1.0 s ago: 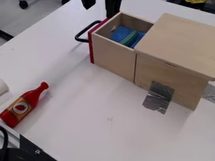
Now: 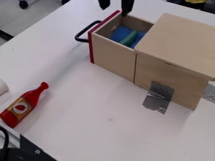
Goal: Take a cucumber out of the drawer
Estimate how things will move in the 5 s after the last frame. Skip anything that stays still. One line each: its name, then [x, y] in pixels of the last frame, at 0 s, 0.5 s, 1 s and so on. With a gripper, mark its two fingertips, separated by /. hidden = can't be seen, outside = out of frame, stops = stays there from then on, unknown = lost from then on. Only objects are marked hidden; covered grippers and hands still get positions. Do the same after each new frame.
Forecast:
green cucumber: [127, 41] [127, 41] [127, 41] [127, 41] [127, 41] [127, 41] [125, 41] [123, 41] [117, 40] [114, 39] [113, 36]
wooden drawer with red front: [118, 46] [118, 46] [118, 46] [118, 46] [118, 46] [118, 46] [118, 46] [118, 46] [114, 45] stops
black robot gripper: [104, 9]/[124, 15] [119, 23]/[137, 32] [121, 34]/[137, 43] [121, 35]/[137, 44] [121, 32]/[137, 41] [120, 31]/[136, 40] [118, 34]/[134, 43] [115, 38]/[131, 47] [110, 39]/[124, 46] [108, 38]/[118, 43] [107, 36]/[117, 41]

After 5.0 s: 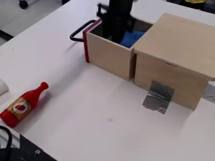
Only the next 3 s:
green cucumber: [113, 36] [113, 6] [99, 7] [82, 49] [80, 86] [95, 99] [98, 98]
black robot gripper: [107, 36]/[117, 41] [106, 6]/[116, 9] [89, 8]/[101, 14] [71, 51]/[84, 57] [69, 89]/[81, 95] [82, 100]/[95, 106] [78, 93]/[97, 103]

